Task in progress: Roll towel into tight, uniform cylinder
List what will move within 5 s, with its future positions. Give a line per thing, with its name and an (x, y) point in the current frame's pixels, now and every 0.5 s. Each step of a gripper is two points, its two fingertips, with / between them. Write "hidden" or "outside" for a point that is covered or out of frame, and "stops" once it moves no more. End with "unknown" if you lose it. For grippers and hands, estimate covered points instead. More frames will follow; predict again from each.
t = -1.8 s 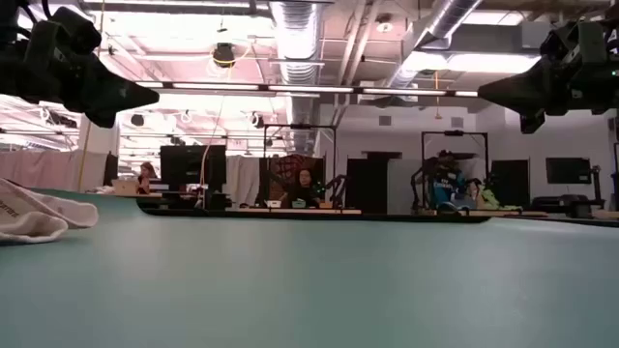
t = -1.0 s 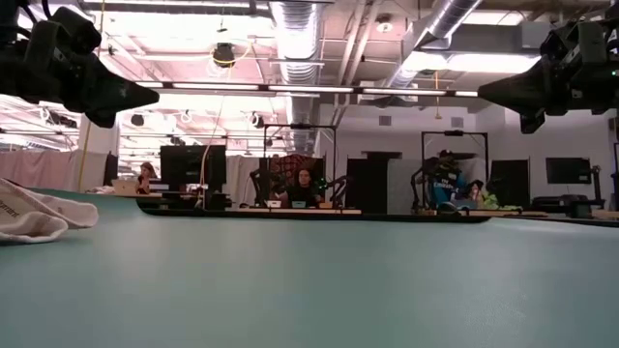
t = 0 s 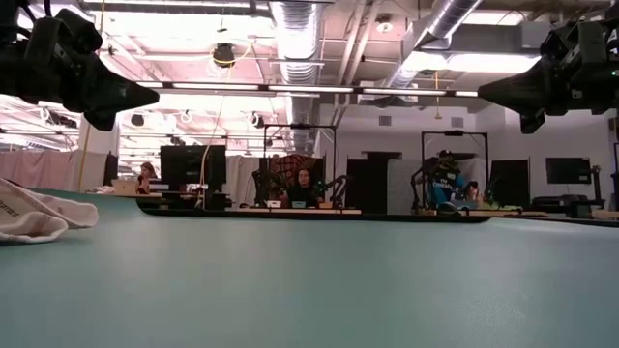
left gripper: (159, 96)/(159, 99) (159, 97)/(159, 100) (159, 97)/(159, 101) (160, 103)/(160, 106) (161, 106)/(161, 109) (152, 41)/(157, 54) (128, 59)/(130, 69) (106, 95)/(103, 99) outside outside outside
right gripper: (478, 91)/(478, 94) (478, 90)/(478, 93) (478, 89)/(478, 92) (478, 89)/(478, 92) (478, 89)/(478, 92) (480, 90)/(476, 98) (482, 87)/(475, 99) (484, 85)/(475, 101) (485, 95)/(476, 108) stops

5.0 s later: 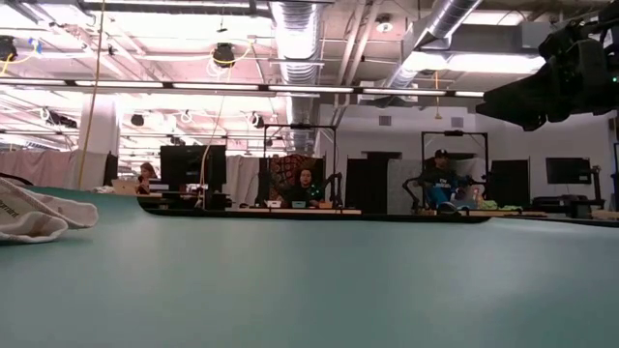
white checkered towel: (37, 213) (37, 213) (37, 213) (37, 213) (37, 213) (37, 213) (44, 159) (67, 118) (139, 129) (168, 141) (165, 142)
right gripper: (485, 95)/(476, 108) (485, 95)/(476, 108) (484, 95)/(476, 109) (484, 95)/(476, 109) (484, 96)/(476, 109) (484, 96)/(476, 109) (483, 92)/(475, 107) (478, 86)/(469, 103) (450, 85)/(438, 104) (402, 135)/(399, 150) (372, 167)/(375, 178)

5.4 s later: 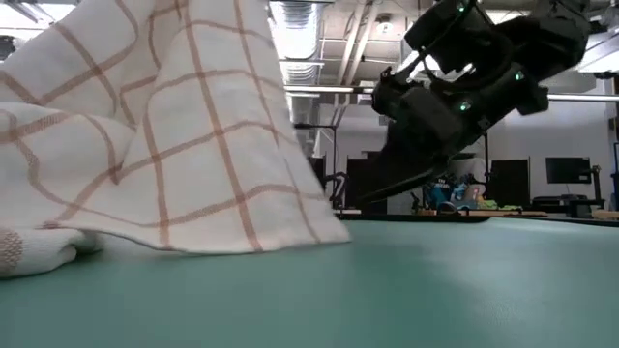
white checkered towel: (162, 142) (160, 142) (160, 142) (164, 141) (171, 138) (204, 131) (255, 122) (305, 112) (328, 110) (338, 115) (328, 107)
right gripper: (348, 193)/(356, 201) (342, 169)/(343, 183) (307, 201)/(309, 209) (319, 176)/(324, 178) (361, 106)/(365, 109) outside outside outside outside outside outside

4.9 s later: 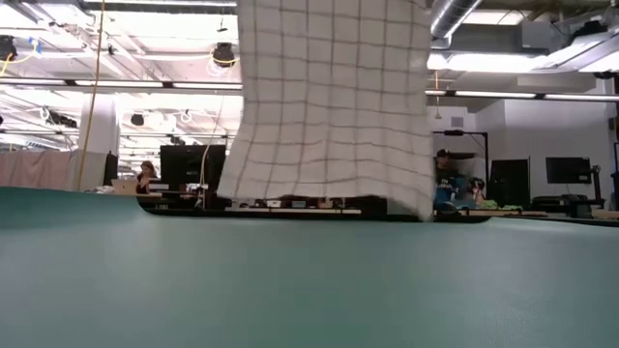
white checkered towel: (332, 104) (315, 115) (303, 125) (308, 119) (307, 105) (315, 110) (323, 120) (322, 122) (313, 119) (283, 123) (279, 138)
left gripper: outside outside (203, 32)/(199, 36) (176, 39)/(173, 43) (146, 14)/(144, 19) (145, 15)/(143, 20) outside outside outside outside (153, 6)/(150, 11)
right gripper: outside outside (410, 60)/(414, 58) (430, 46)/(433, 47) (461, 33)/(464, 35) (479, 28)/(483, 30) (491, 15)/(495, 18) outside outside outside (422, 55)/(426, 55)

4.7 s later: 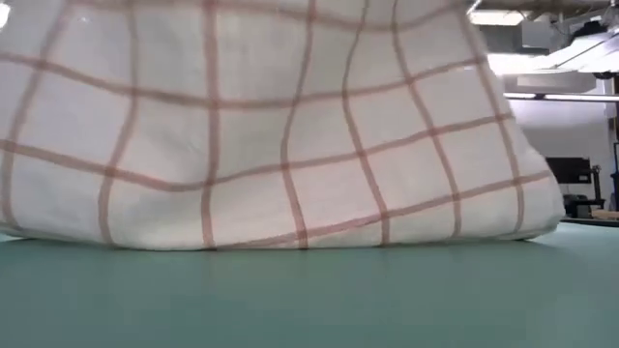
white checkered towel: (266, 126) (288, 147) (291, 162) (292, 172) (293, 178) (301, 188) (308, 201) (299, 211) (299, 210) (303, 201) (304, 185)
left gripper: outside (153, 6)/(150, 11) (150, 48)/(147, 53) (148, 81)/(145, 86) (157, 91)/(154, 96) (162, 121)/(159, 126) (167, 151)/(163, 156) (172, 159)/(168, 164) (171, 163)/(167, 168) (186, 126)/(182, 131) (197, 71)/(193, 75)
right gripper: outside (422, 55)/(426, 55) (424, 94)/(428, 93) (426, 123)/(430, 121) (422, 134)/(426, 132) (416, 141)/(420, 139) (410, 154)/(414, 152) (406, 194)/(410, 192) (405, 204)/(409, 202) (419, 162)/(423, 161) (434, 111)/(438, 109)

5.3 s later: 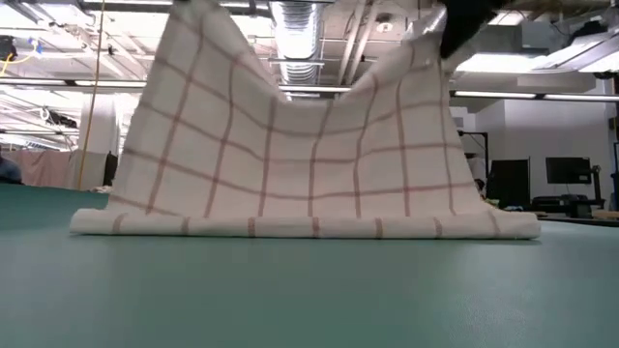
white checkered towel: (298, 160) (285, 135) (286, 147) (289, 157) (290, 157) (300, 163) (311, 168) (306, 164) (301, 160) (304, 175) (307, 188)
left gripper: (190, 0)/(185, 3) outside outside (184, 4)/(180, 9) (196, 11)/(192, 16) (203, 29)/(199, 34) (202, 35)/(199, 40) (196, 27)/(192, 32) outside (177, 58)/(173, 63) (175, 92)/(171, 97)
right gripper: (442, 58)/(446, 57) outside outside (465, 74)/(469, 73) (468, 73)/(472, 72) (453, 87)/(457, 86) (452, 90)/(456, 90) (451, 87)/(455, 86) (449, 89)/(453, 88) (444, 109)/(448, 108) (443, 141)/(447, 140)

